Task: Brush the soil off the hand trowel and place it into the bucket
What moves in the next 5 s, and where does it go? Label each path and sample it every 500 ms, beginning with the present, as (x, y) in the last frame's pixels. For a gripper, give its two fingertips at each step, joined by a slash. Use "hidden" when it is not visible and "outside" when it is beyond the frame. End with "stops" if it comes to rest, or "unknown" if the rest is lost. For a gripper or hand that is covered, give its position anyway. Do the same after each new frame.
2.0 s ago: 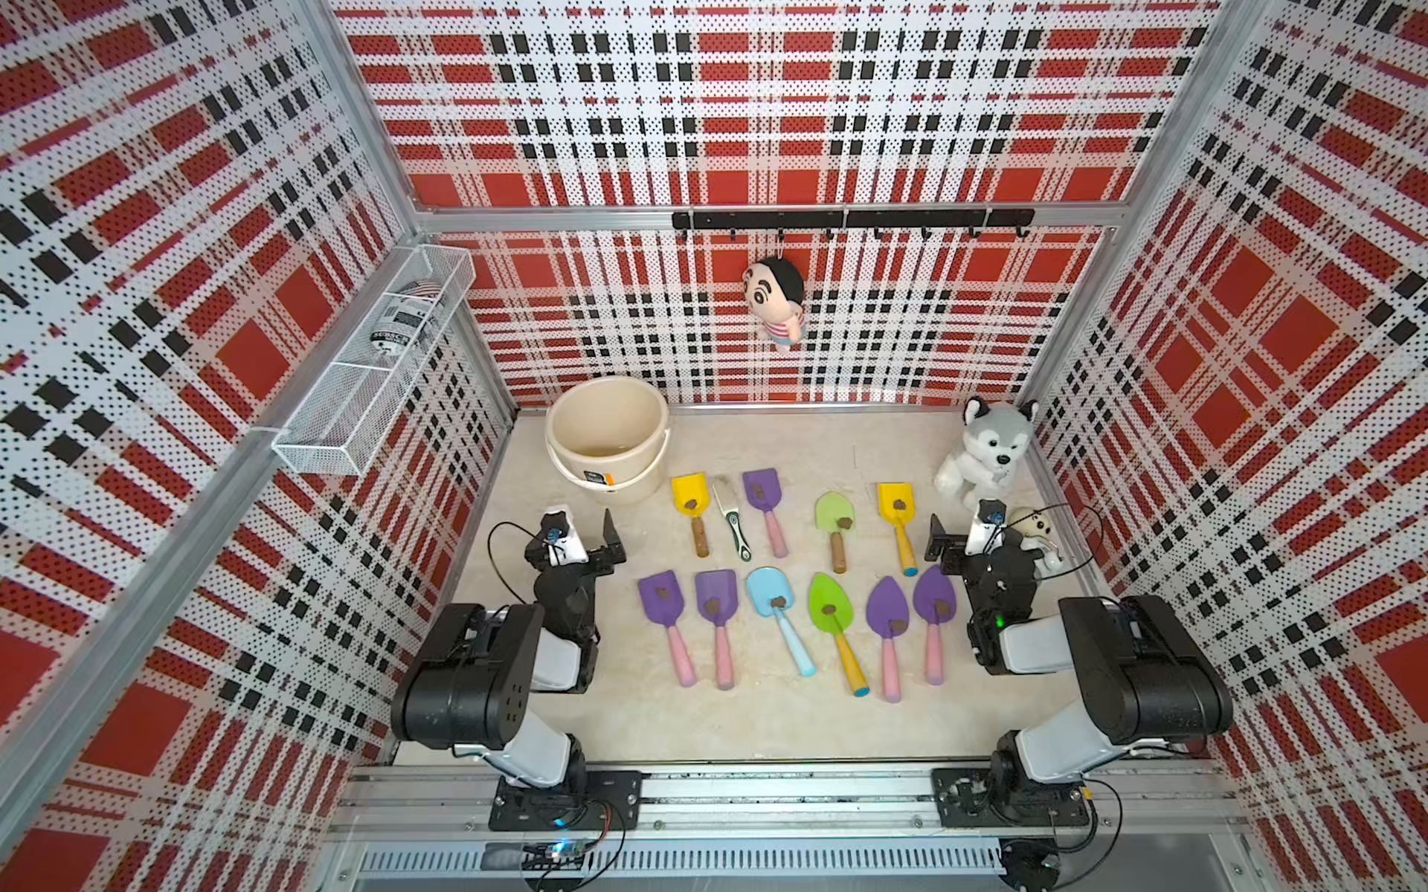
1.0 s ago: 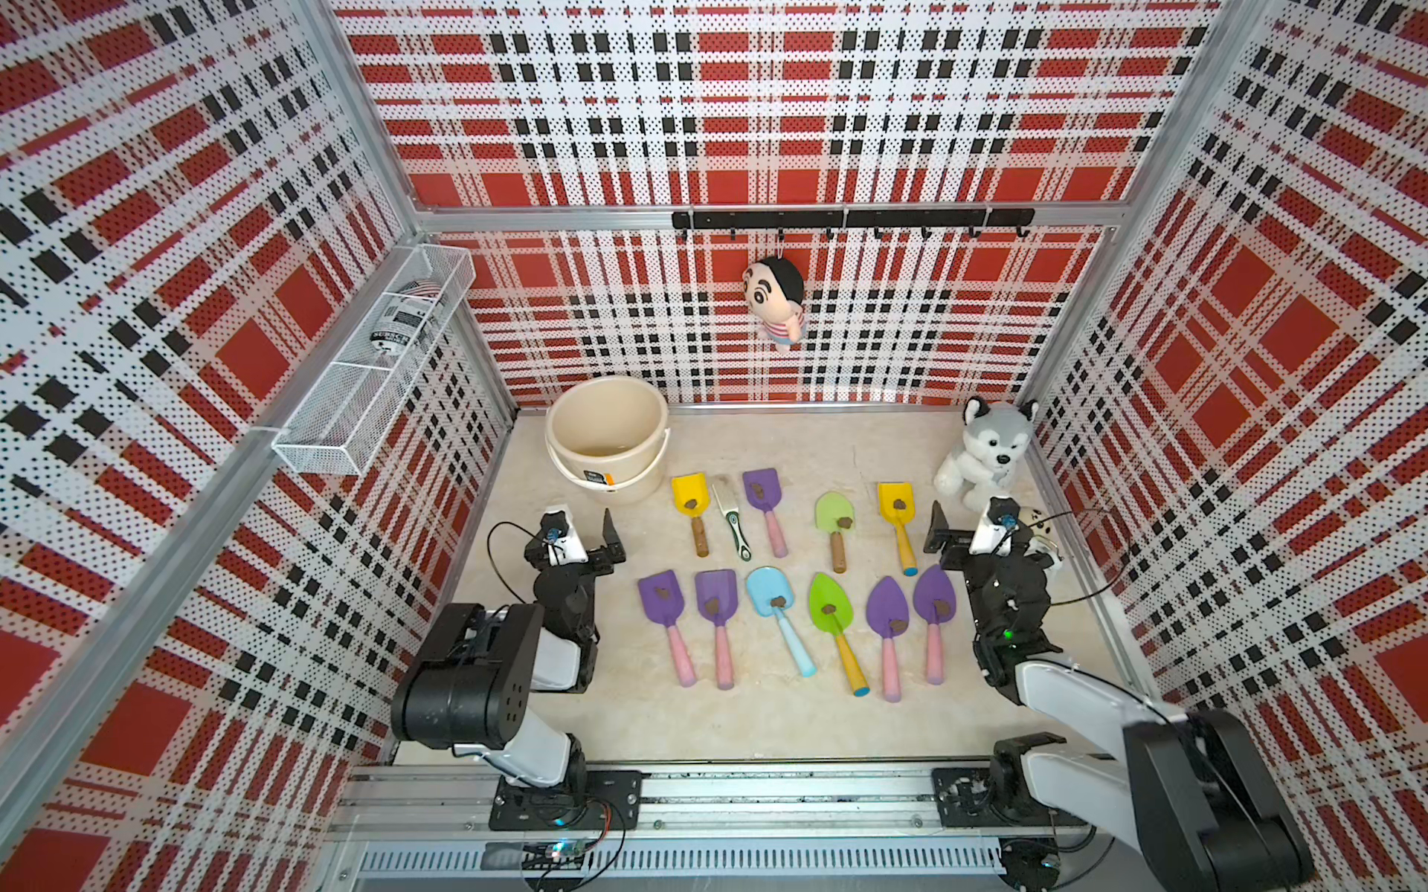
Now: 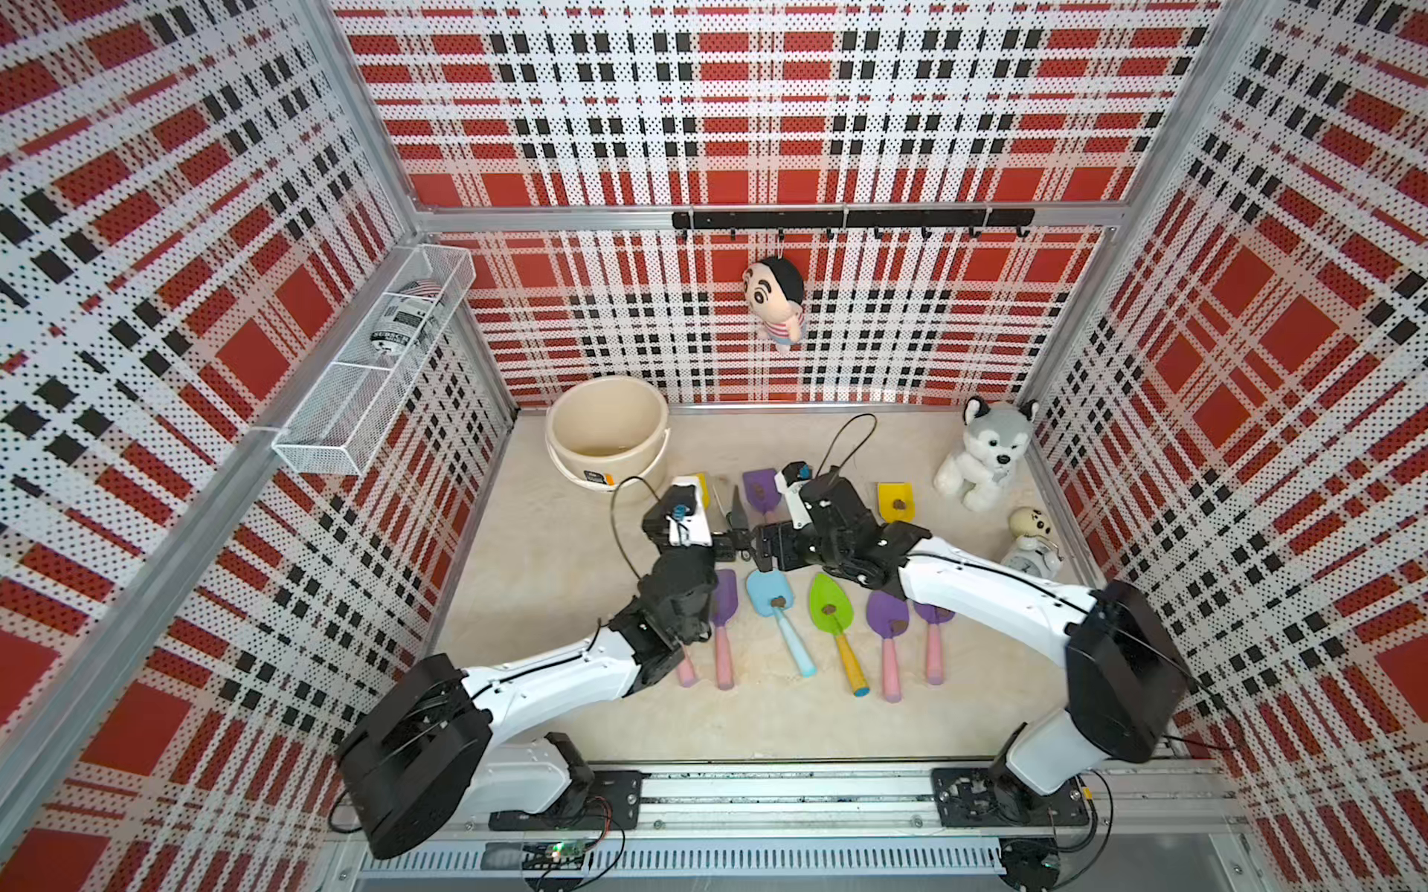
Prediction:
white and green brush: (732, 515) (732, 515) (732, 515) (732, 515) (734, 510) (739, 504) (727, 508) (727, 506) (726, 510) (716, 497) (705, 480)
robot's left gripper: (670, 490)/(733, 488) (622, 501)/(670, 482) (607, 529)/(648, 504) (607, 531)/(648, 506) (611, 539)/(648, 510) (627, 519)/(653, 488) (687, 476)/(708, 453) (694, 481)/(709, 458) (709, 473)/(714, 465) (691, 454)/(694, 449) (685, 432)/(680, 432)
robot's right gripper: (746, 542)/(791, 532) (711, 517)/(751, 508) (718, 513)/(748, 506) (722, 516)/(744, 510) (726, 518)/(739, 513) (736, 512)/(747, 507) (721, 509)/(732, 502) (727, 506)/(738, 500) (720, 517)/(731, 511) (732, 515)/(760, 499) (728, 527)/(735, 516)

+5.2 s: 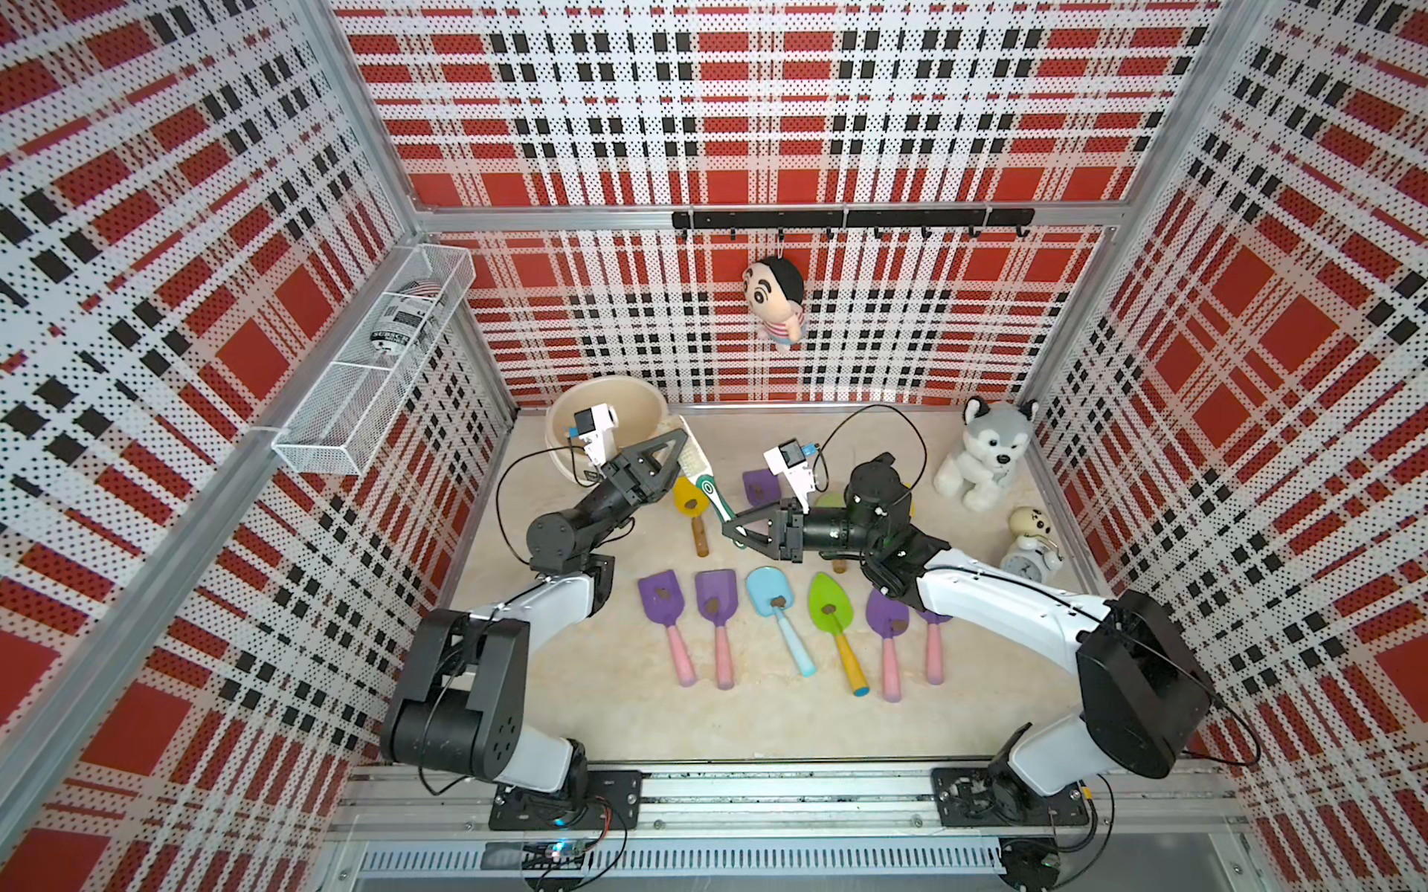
white and green brush: (701, 473) (730, 445) (714, 459) (695, 480) (699, 478) (698, 467) (697, 459) (713, 451) (761, 440) (803, 448) (809, 466)
robot's left gripper: (690, 436)/(685, 434) (685, 431)/(676, 424) (657, 443)/(670, 418) (661, 443)/(666, 435) (670, 429)/(673, 426) (677, 404)/(677, 404) (678, 402)/(676, 403) (680, 402)/(678, 403) (661, 421)/(672, 413) (688, 508)/(721, 497) (682, 531)/(714, 519)
robot's right gripper: (724, 528)/(726, 523) (750, 501)/(754, 498) (752, 484)/(758, 479) (728, 505)/(733, 500) (720, 514)/(757, 476) (743, 514)/(751, 495) (739, 499)/(738, 492) (734, 497)/(734, 495) (800, 464)/(801, 463) (819, 488)/(823, 489) (823, 500)/(827, 501)

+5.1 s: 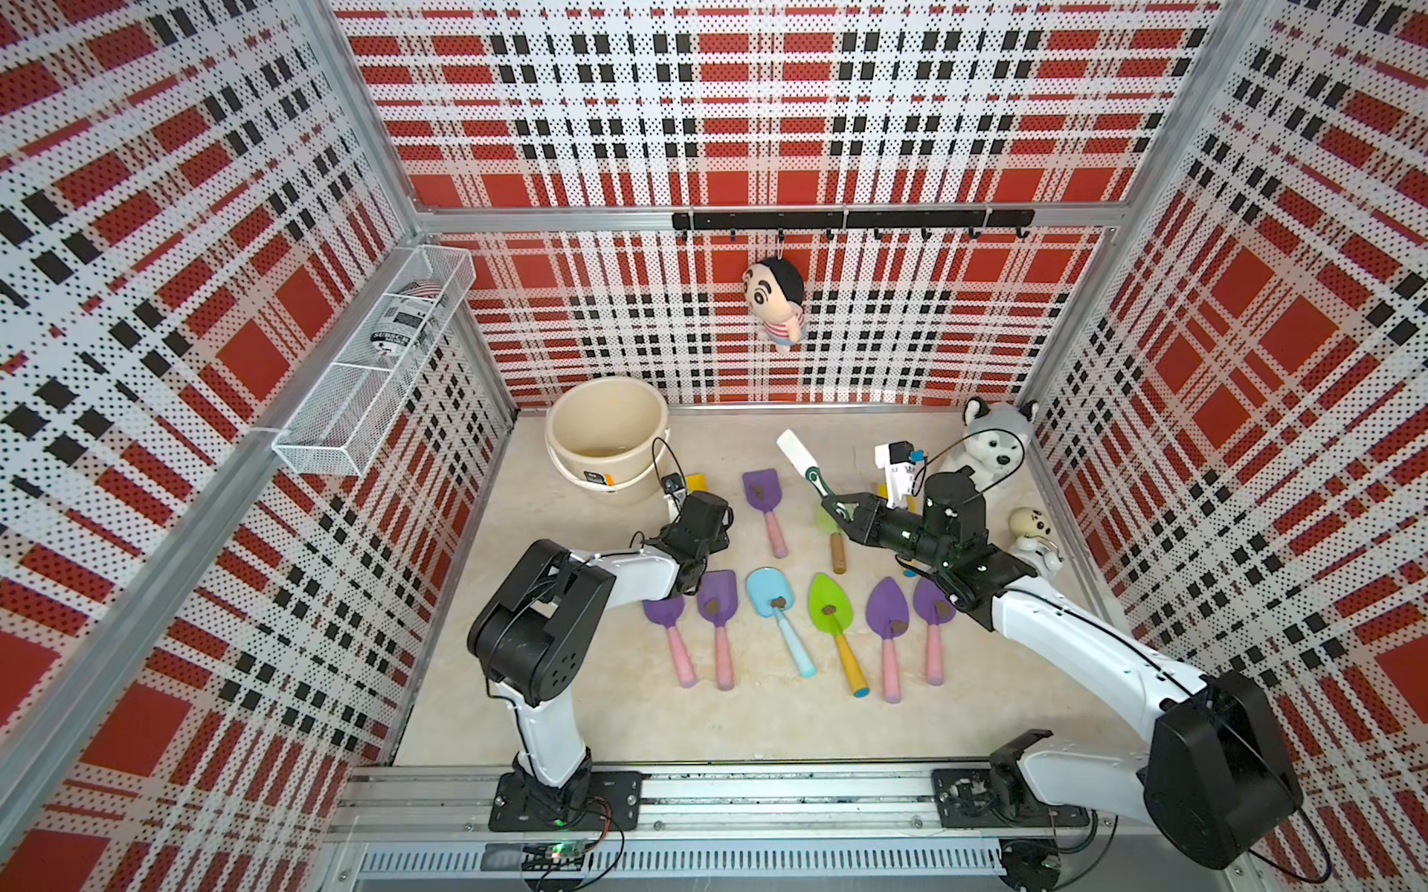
white and green brush: (810, 471) (811, 471) (814, 469) (803, 480) (787, 498) (774, 512) (776, 493) (759, 499) (784, 479) (799, 467) (775, 484)
yellow trowel with wooden handle: (694, 508) (695, 508) (696, 508) (710, 502) (732, 491) (746, 487) (734, 503) (722, 507) (712, 498) (697, 478) (688, 473)
robot's left gripper: (685, 529)/(714, 519) (690, 537)/(710, 531) (693, 538)/(705, 534) (707, 513)/(719, 512) (724, 512)/(737, 516) (721, 520)/(734, 525) (710, 535)/(723, 539) (699, 536)/(712, 540) (697, 532)/(711, 536) (677, 515)/(690, 517) (674, 514)/(687, 515)
robot's right gripper: (824, 501)/(828, 502) (824, 502)/(828, 503) (828, 502)/(832, 503) (841, 494)/(845, 495) (810, 514)/(814, 514) (793, 533)/(796, 533) (802, 517)/(805, 517) (774, 521)/(777, 521) (791, 514)/(794, 514) (827, 490)/(832, 488) (756, 558)/(759, 551)

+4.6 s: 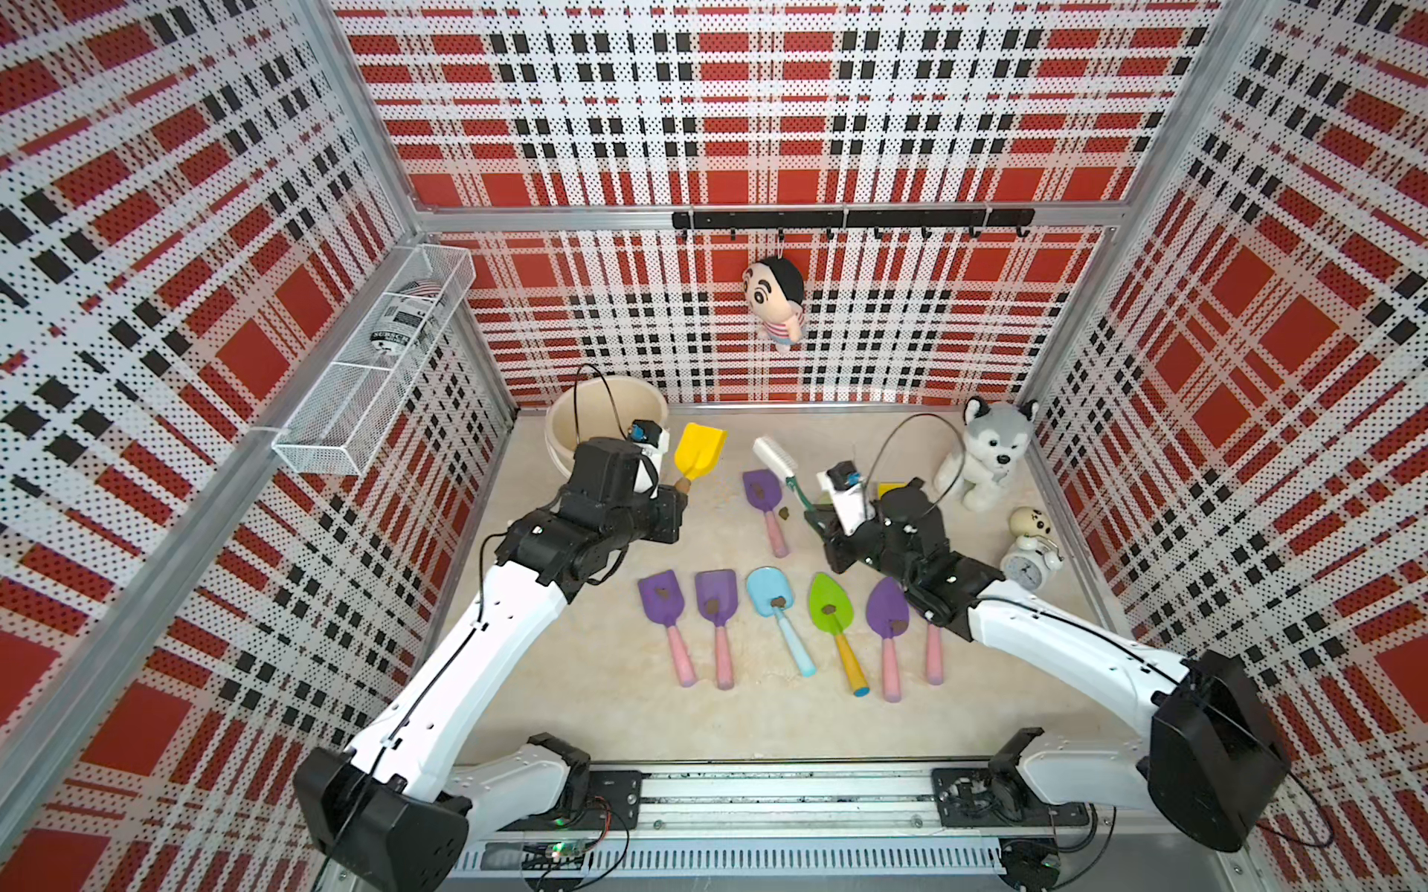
white and green brush: (788, 477) (771, 486) (754, 495) (742, 512) (743, 520) (767, 488) (782, 456) (792, 463) (797, 465) stops
yellow trowel with wooden handle: (689, 466) (687, 476) (686, 486) (692, 493) (701, 496) (695, 476) (652, 421) (612, 384) (619, 396) (625, 404) (625, 418)
robot's left gripper: (673, 500)/(687, 502) (672, 521)/(685, 523) (670, 520)/(684, 522) (671, 527)/(684, 530) (687, 526)/(700, 529) (686, 525)/(699, 527) (662, 444)/(673, 438) (633, 401)/(635, 389) (645, 401)/(643, 389) (646, 409)/(644, 397) (645, 427)/(642, 403)
robot's right gripper: (805, 515)/(811, 511) (753, 550)/(756, 543) (761, 534)/(763, 528) (786, 527)/(789, 521) (759, 544)/(761, 538) (794, 511)/(797, 506) (803, 479)/(810, 476) (795, 498)/(802, 496) (803, 501)/(810, 499) stops

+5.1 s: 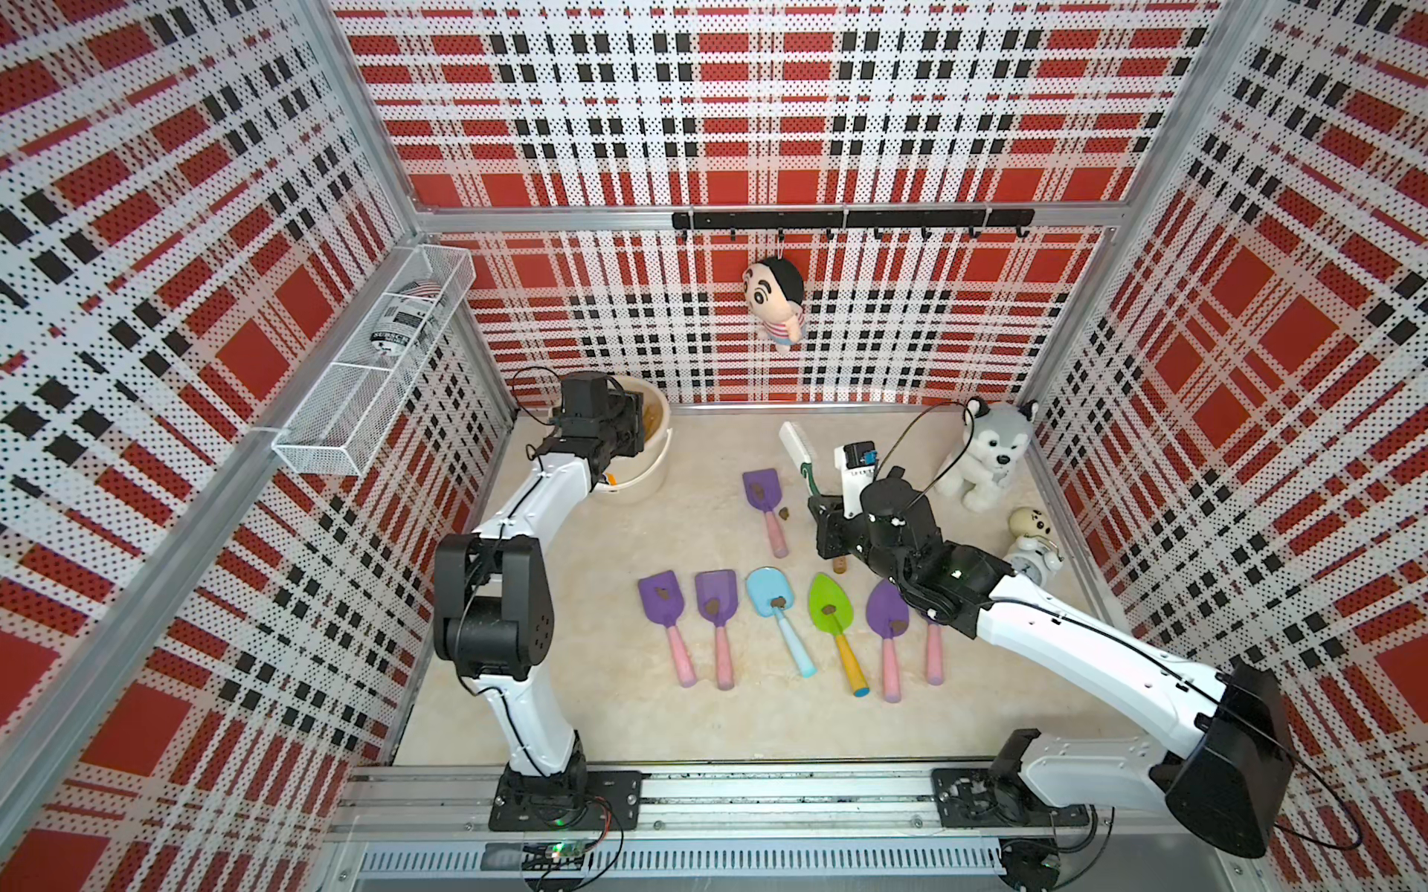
white and green brush: (806, 466) (815, 469) (850, 477) (867, 490) (870, 495) (870, 495) (870, 495) (818, 503) (780, 523) (790, 523) (816, 502)
yellow trowel with wooden handle: (625, 421) hidden (609, 455) stops
purple trowel with pink handle: (768, 506) (768, 506) (768, 506) (768, 506) (768, 506) (768, 506) (761, 502) (739, 491) (747, 499) (759, 508) (754, 513)
robot's left gripper: (641, 424)/(640, 394) (643, 391)/(657, 359) (762, 469)/(795, 453) (764, 523)/(795, 510) (768, 532)/(793, 523) (768, 534)/(783, 531) (753, 530)/(766, 528) (721, 504)/(735, 505) (730, 539)/(743, 544) stops
robot's right gripper: (812, 501)/(819, 499) (812, 500)/(819, 499) (855, 511)/(861, 512) (874, 524)/(880, 525) (875, 528)/(882, 529) (877, 528)/(883, 529) (875, 528)/(881, 529) (844, 536)/(848, 537) (799, 553)/(802, 553) (803, 547)/(807, 547) (826, 530)/(830, 531)

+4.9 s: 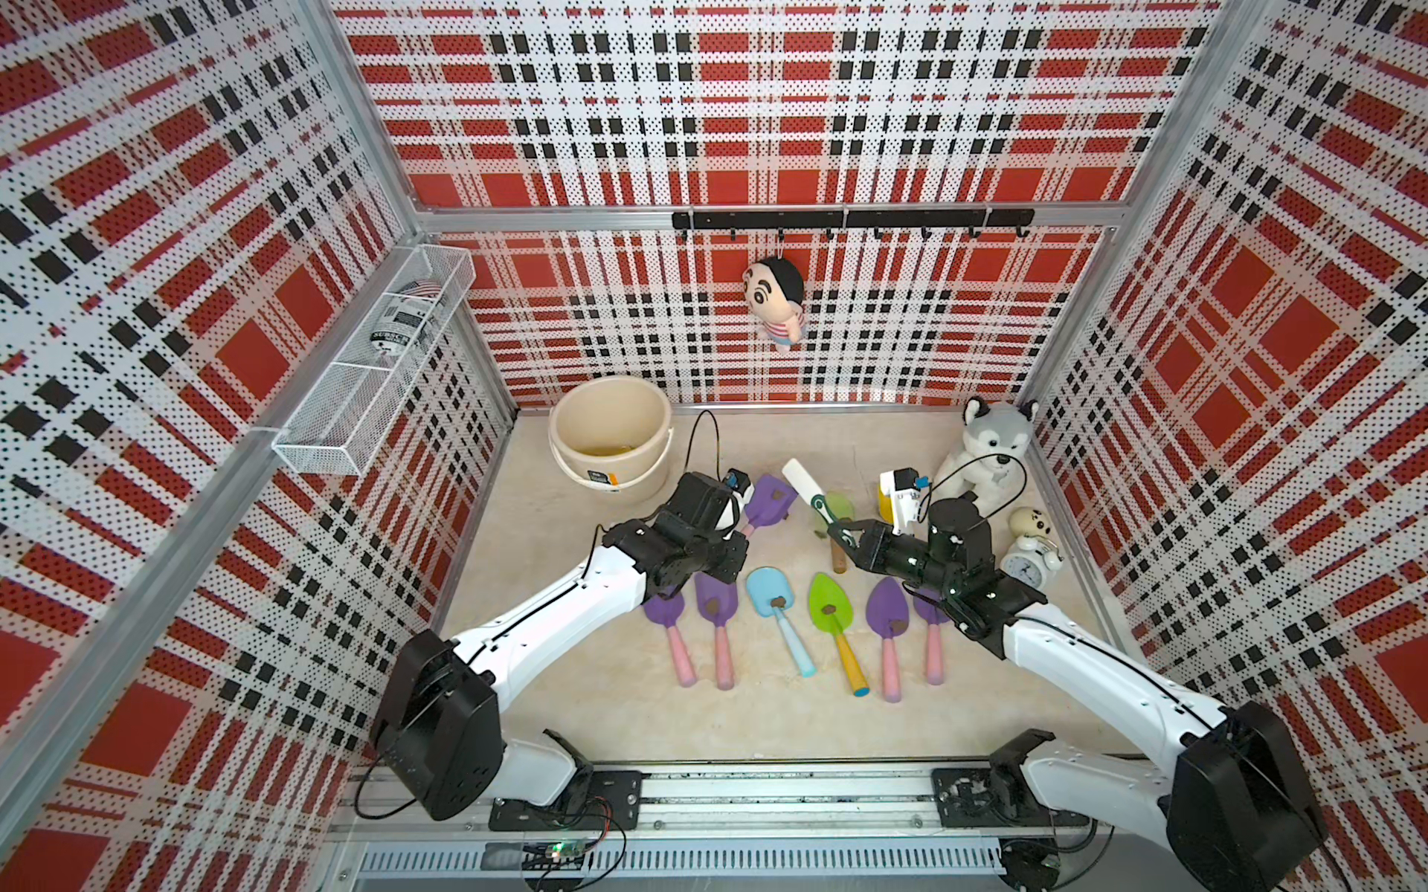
white and green brush: (817, 502) (816, 504) (814, 506) (852, 495) (770, 546) (782, 542) (813, 500) (808, 500) (802, 500) (817, 491) (837, 481)
purple trowel with pink handle: (754, 513) (753, 514) (752, 515) (759, 502) (750, 495) (748, 491) (728, 497) (731, 496) (734, 495) (706, 468) (671, 433)
robot's left gripper: (732, 544)/(745, 551) (731, 543)/(744, 549) (728, 546)/(741, 552) (731, 535)/(744, 540) (725, 529)/(738, 533) (722, 530)/(736, 534) (704, 539)/(717, 542) (711, 533)/(724, 537) (712, 534)/(725, 538) (692, 503)/(706, 503) (668, 403)/(674, 393)
robot's right gripper: (829, 529)/(833, 531) (807, 546)/(810, 546) (829, 535)/(833, 536) (859, 532)/(865, 531) (795, 571)/(799, 564) (803, 557)/(805, 551) (838, 542)/(842, 536) (802, 562)/(804, 556) (820, 537)/(822, 532) (855, 492)/(862, 488) (858, 508)/(865, 507)

